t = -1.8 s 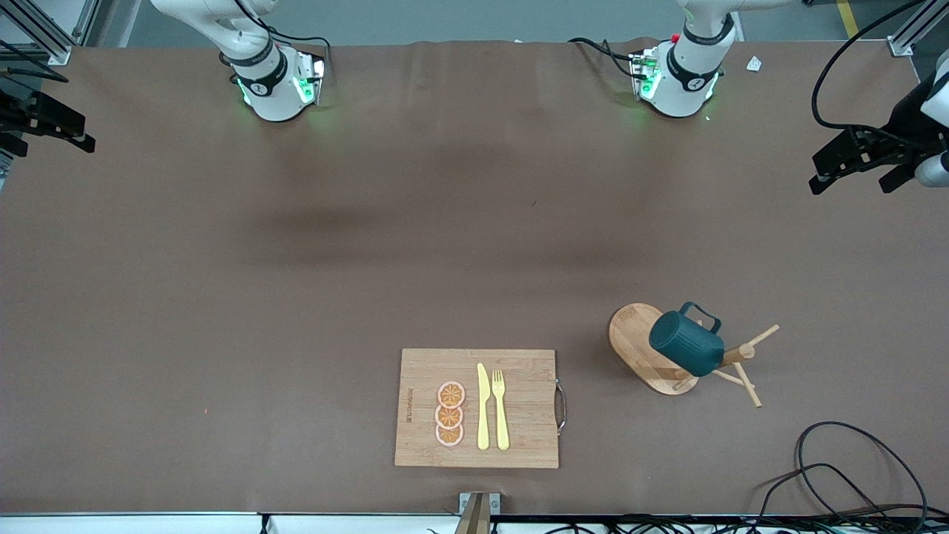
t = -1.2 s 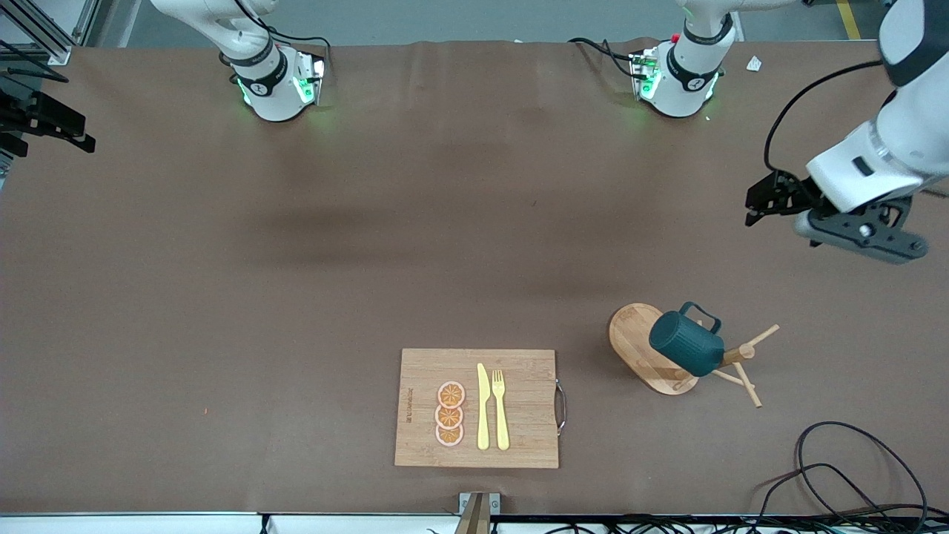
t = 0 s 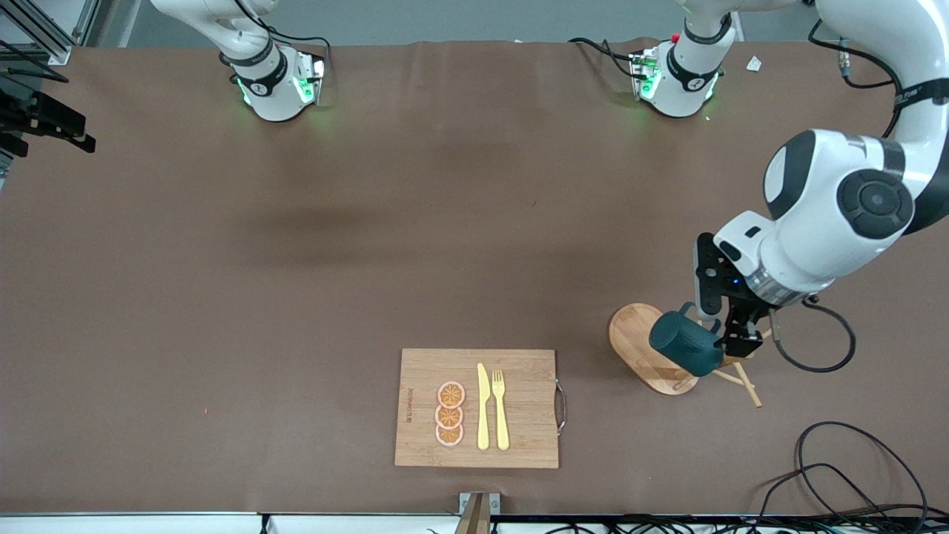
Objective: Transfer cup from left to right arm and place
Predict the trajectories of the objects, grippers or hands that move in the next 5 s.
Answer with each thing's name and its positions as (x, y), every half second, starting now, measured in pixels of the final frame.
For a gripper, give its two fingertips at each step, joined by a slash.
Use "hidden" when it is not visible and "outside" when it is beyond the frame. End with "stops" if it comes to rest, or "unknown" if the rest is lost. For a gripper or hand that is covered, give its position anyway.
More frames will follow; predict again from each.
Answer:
dark teal mug: (687, 341) (687, 341) (685, 341) (685, 341) (683, 343) (668, 336) (639, 317) (600, 297) (541, 279) (493, 268) (478, 254)
robot's left gripper: (716, 296)/(720, 345) (706, 321)/(704, 368) (702, 329)/(699, 375) (697, 334)/(694, 380) (694, 338)/(692, 379) (680, 336)/(677, 378) (661, 318)/(659, 361) (616, 290)/(605, 331) (564, 275)/(542, 309) (510, 267)/(480, 290) (494, 262)/(461, 281)

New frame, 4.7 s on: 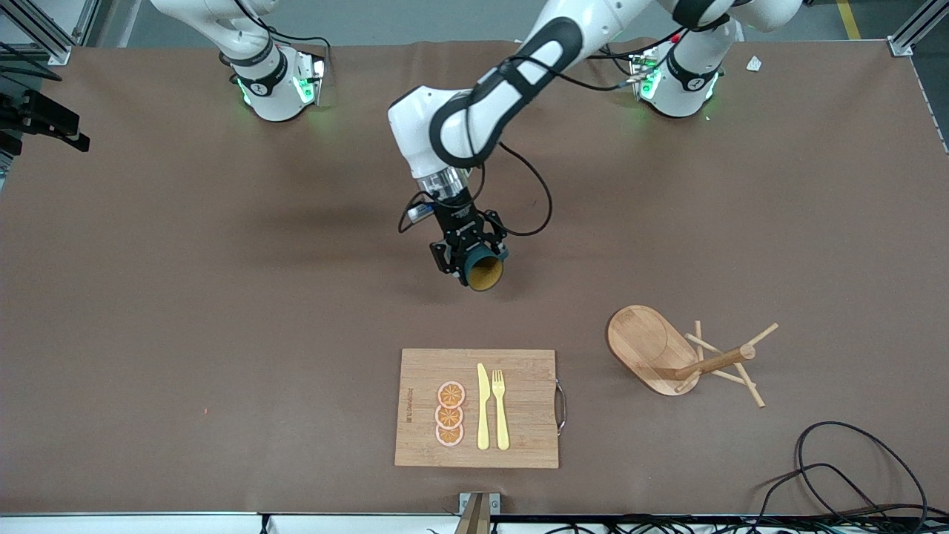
dark teal mug: (480, 266) (476, 249) (472, 233) (469, 228) (467, 227) (467, 227) (464, 226) (459, 222) stops
robot's left gripper: (499, 263)/(467, 284) (494, 253)/(461, 273) (492, 231)/(463, 249) (488, 227)/(458, 243) (486, 228)/(457, 243) (485, 227)/(456, 241) (485, 224)/(452, 240) (478, 215)/(446, 229) (469, 206)/(439, 217) (460, 205)/(434, 217) (448, 189)/(428, 205)
robot's right gripper: (22, 149)/(86, 146) (22, 154)/(84, 152) (40, 175)/(99, 173) (40, 176)/(99, 174) (42, 178)/(100, 176) (42, 178)/(100, 176) (42, 178)/(100, 176) (44, 180)/(102, 178) (50, 205)/(106, 205) (52, 212)/(108, 212) (88, 223)/(139, 230)

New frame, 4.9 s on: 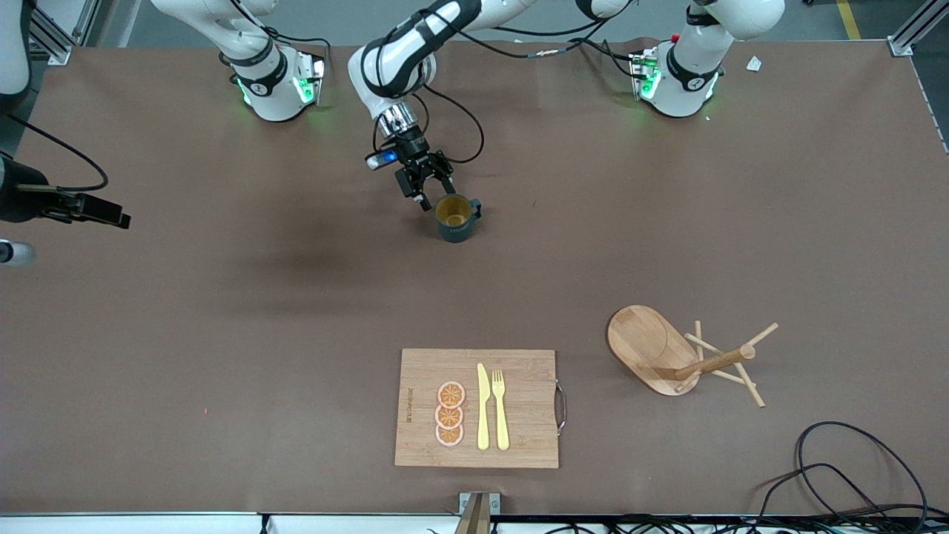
dark teal mug: (455, 218) (455, 218) (455, 218) (455, 218) (455, 218) (455, 218) (456, 217) (456, 216) (459, 219) (451, 221) (416, 227)
robot's left gripper: (451, 195)/(429, 209) (444, 181)/(432, 202) (500, 220)/(505, 255) (574, 262)/(602, 302) (688, 290)/(743, 330) (790, 274)/(859, 303) (813, 237)/(878, 246) (816, 214)/(884, 223) (813, 199)/(882, 208) stops
robot's right gripper: (73, 218)/(126, 223) (145, 231)/(191, 249) (225, 229)/(261, 258) (311, 221)/(339, 254) (397, 204)/(419, 237) (416, 195)/(434, 228) (439, 193)/(455, 224) (441, 196)/(454, 222) (445, 203)/(451, 216) (446, 208)/(447, 209) (415, 215)/(417, 216)

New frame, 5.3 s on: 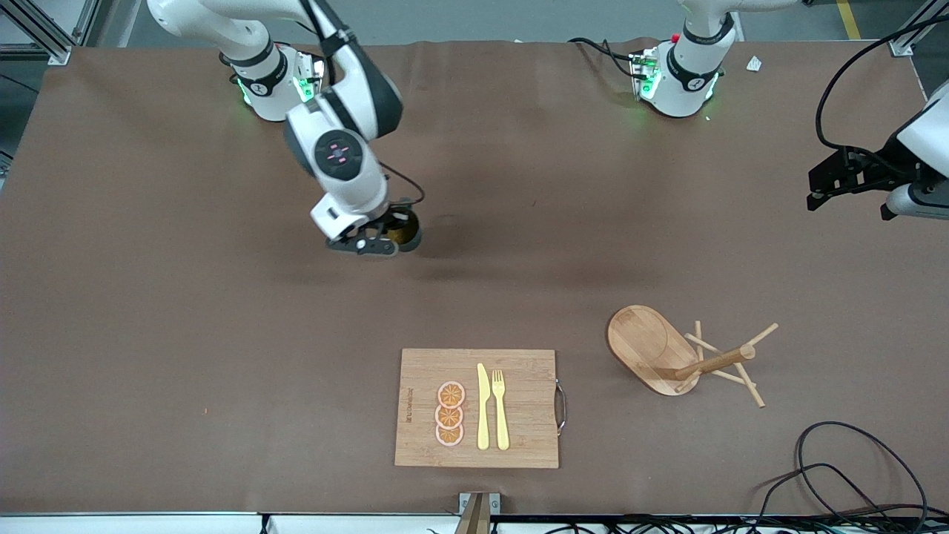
dark teal mug: (397, 230) (305, 246) (233, 256) (219, 260) (212, 265) (219, 272) stops
robot's right gripper: (382, 229)/(384, 229) (288, 258)/(289, 257) (220, 272)/(221, 270) (189, 279)/(190, 277) (204, 280)/(204, 278) (210, 287)/(211, 285) (213, 291)/(217, 268) (188, 290)/(205, 251) (154, 272)/(187, 239) (113, 260)/(158, 240) (76, 228)/(129, 225)

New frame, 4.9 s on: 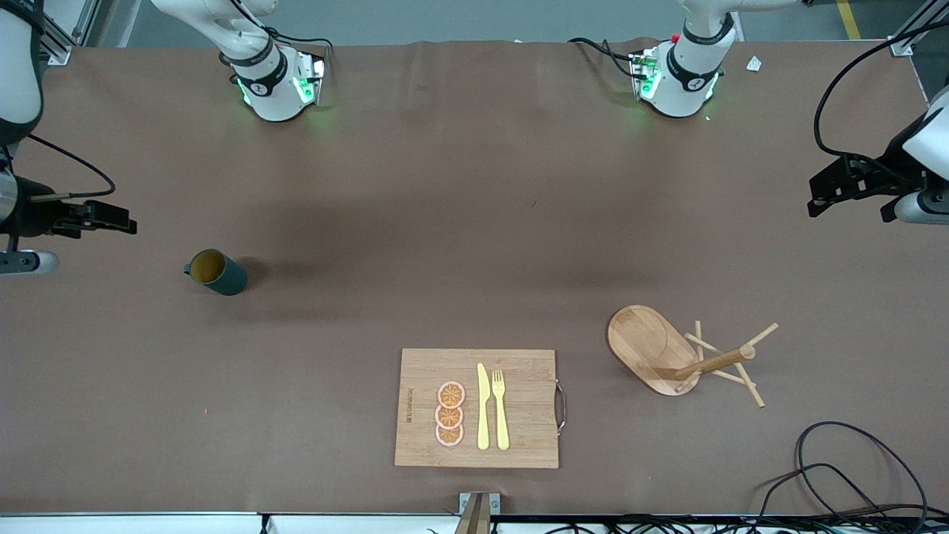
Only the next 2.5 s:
robot's right gripper: (81, 233)/(133, 229) (52, 206)/(108, 208) (28, 197)/(88, 201) (33, 178)/(92, 181) (26, 160)/(86, 163) (20, 160)/(81, 161)

